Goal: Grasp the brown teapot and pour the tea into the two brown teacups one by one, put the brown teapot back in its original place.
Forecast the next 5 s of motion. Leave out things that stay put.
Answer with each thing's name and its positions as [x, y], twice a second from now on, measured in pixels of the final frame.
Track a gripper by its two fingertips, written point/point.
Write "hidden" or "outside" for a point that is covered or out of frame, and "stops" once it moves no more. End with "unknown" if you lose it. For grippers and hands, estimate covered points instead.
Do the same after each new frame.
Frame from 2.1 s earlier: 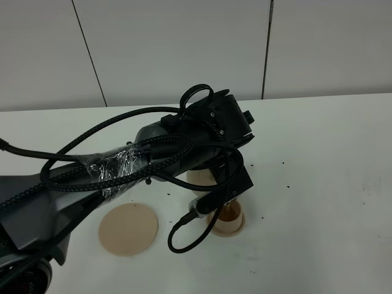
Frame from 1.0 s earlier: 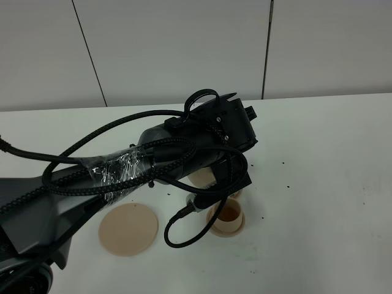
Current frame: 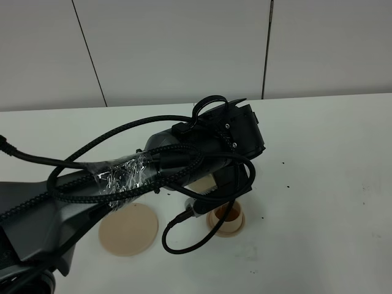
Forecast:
brown teapot: [210, 173] [211, 176] [213, 177] [214, 177] [215, 178] [217, 180] stops
black robot gripper: [189, 162]/[194, 157] [191, 163]/[196, 159] [192, 164]/[197, 159] [193, 164]/[198, 159] [195, 164]/[199, 159] [197, 165]/[202, 161] stops

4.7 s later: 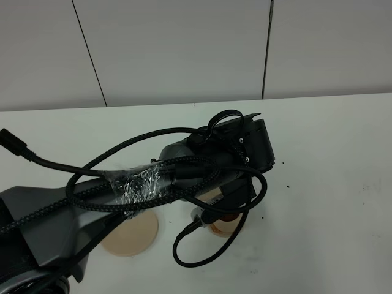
black robot gripper: [198, 166]/[203, 162] [198, 166]/[203, 162] [198, 166]/[203, 162] [198, 166]/[203, 162] [198, 166]/[203, 162] [199, 166]/[204, 162] [198, 166]/[203, 161] [195, 167]/[199, 162] [190, 171]/[194, 165] [185, 173]/[188, 167] [187, 176]/[189, 169]

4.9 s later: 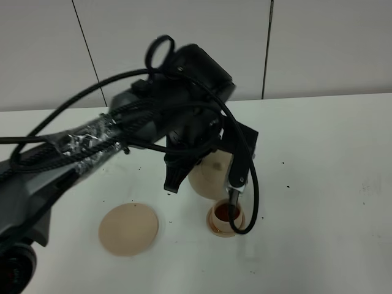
brown teapot: [214, 175] [223, 178] [225, 178] [216, 179] [178, 197] [134, 220] [115, 224] [107, 221] [114, 218] [122, 223] [121, 224]
black robot gripper: [185, 175]/[187, 168] [193, 179]/[194, 173] [195, 180]/[196, 173] [186, 182]/[187, 175] [149, 202]/[150, 195] [106, 226]/[107, 219] [85, 233]/[86, 225] [77, 232]/[77, 224] [86, 230]/[85, 223] [96, 236]/[94, 229] [96, 237]/[94, 230]

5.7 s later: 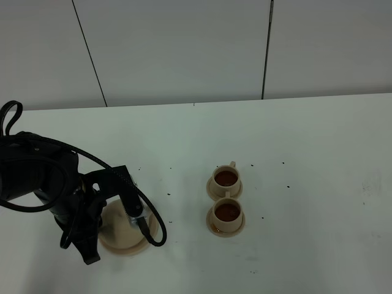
black robot gripper: [96, 238]/[94, 231] [97, 238]/[95, 231] [97, 238]/[95, 231] [97, 238]/[95, 231] [100, 239]/[92, 229] [103, 240]/[86, 227] [99, 231]/[79, 216] [80, 223]/[56, 204] [30, 248]/[5, 227] outside outside

